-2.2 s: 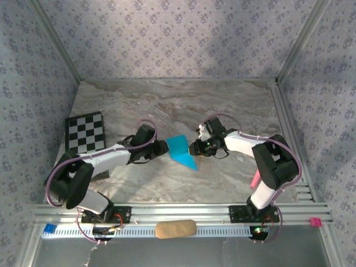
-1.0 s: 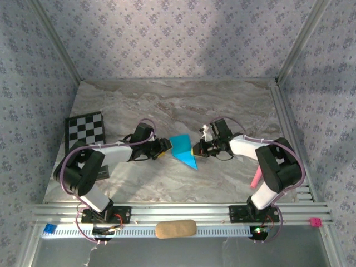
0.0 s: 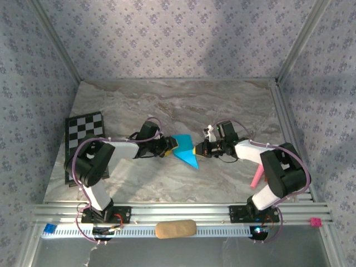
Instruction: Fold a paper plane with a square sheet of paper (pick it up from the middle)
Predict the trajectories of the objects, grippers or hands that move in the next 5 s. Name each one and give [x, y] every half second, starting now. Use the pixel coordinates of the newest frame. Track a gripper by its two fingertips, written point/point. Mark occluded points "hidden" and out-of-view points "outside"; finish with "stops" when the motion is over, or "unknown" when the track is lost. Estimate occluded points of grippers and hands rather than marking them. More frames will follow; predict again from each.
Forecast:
robot's left gripper: [172, 150]/[178, 146] [174, 149]/[178, 146] [176, 147]/[177, 146] [178, 146]/[178, 145] [177, 145]/[177, 144] [176, 144]/[177, 144] [176, 144]/[177, 144] [176, 144]/[177, 144] [176, 144]/[177, 144] [173, 146]/[177, 142] [165, 144]/[171, 138]
robot's right gripper: [193, 152]/[193, 152] [193, 152]/[194, 152] [194, 153]/[195, 153] [200, 150]/[205, 151] [194, 162]/[200, 158] [189, 165]/[194, 158] [189, 162]/[192, 157] [190, 161]/[193, 158] [191, 160]/[192, 158] stops

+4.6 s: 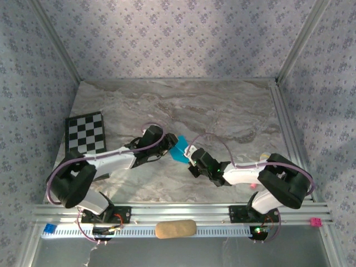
robot's left gripper: [171, 146]/[176, 140] [164, 144]/[171, 139] [164, 145]/[170, 140] [167, 147]/[170, 144] [168, 152]/[170, 150] [169, 153]/[170, 152] [172, 150]/[173, 149] stops
robot's right gripper: [191, 160]/[191, 160] [189, 160]/[189, 160] [183, 160]/[184, 160] [183, 159]/[183, 159] [184, 160]/[184, 160] [185, 160]/[185, 160] [186, 159]/[186, 159] stops

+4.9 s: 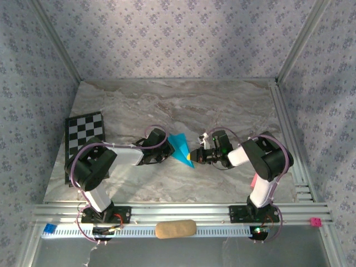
robot's left gripper: [172, 151]/[173, 151] [172, 150]/[174, 148] [180, 146]/[181, 145] [181, 147]/[182, 146] [182, 146]/[183, 145] [182, 146]/[183, 145] [182, 146]/[184, 145] [179, 146]/[183, 144] [176, 151]/[177, 150] stops

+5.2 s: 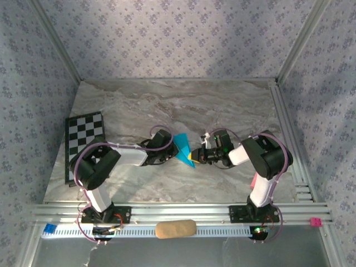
robot's left gripper: [176, 152]/[177, 151] [175, 152]/[176, 151] [175, 151]/[176, 150] [183, 147]/[184, 146] [183, 146]/[185, 146] [176, 148]/[178, 147] [175, 151]/[176, 151] [174, 153]/[175, 152] [173, 153]/[175, 152] [180, 146]/[182, 146] [182, 145]/[184, 144]

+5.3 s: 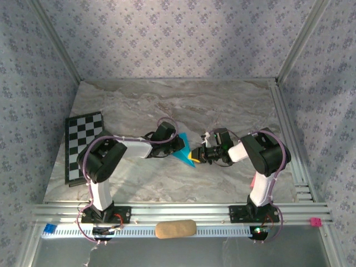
robot's left gripper: [182, 146]/[183, 145] [181, 146]/[184, 144] [175, 148]/[176, 147] [174, 150]/[175, 150] [172, 151]/[174, 151] [177, 147]/[179, 147] [180, 145]/[182, 145] [181, 145]/[183, 144] [176, 144]/[179, 142] [176, 151]/[177, 150] [172, 153]/[173, 153]

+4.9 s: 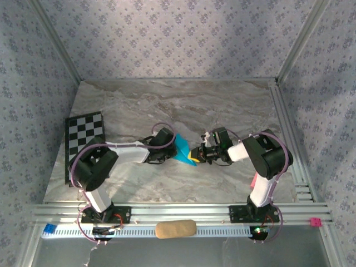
robot's left gripper: [173, 152]/[174, 152] [172, 152]/[175, 151] [181, 143]/[183, 142] [179, 145]/[181, 144] [181, 145]/[183, 144] [182, 146]/[185, 145] [174, 149]/[179, 147] [173, 151]/[175, 150] [177, 146]/[180, 146] [185, 144]/[187, 144] [185, 145]/[187, 144]

